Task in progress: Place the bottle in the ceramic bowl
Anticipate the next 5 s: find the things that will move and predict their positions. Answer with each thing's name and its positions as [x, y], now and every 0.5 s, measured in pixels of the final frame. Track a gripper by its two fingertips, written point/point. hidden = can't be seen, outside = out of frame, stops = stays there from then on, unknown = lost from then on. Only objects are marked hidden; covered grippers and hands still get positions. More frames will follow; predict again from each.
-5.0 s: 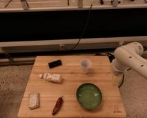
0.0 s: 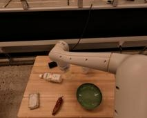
robot's right gripper: [70, 80]/[62, 68] [67, 81]/[58, 69] [66, 81]/[56, 71] [64, 82]/[55, 72] [63, 83]/[54, 73] [62, 84]/[53, 74] [61, 84]/[51, 74] [59, 85]/[50, 75] [57, 85]/[48, 75] stops

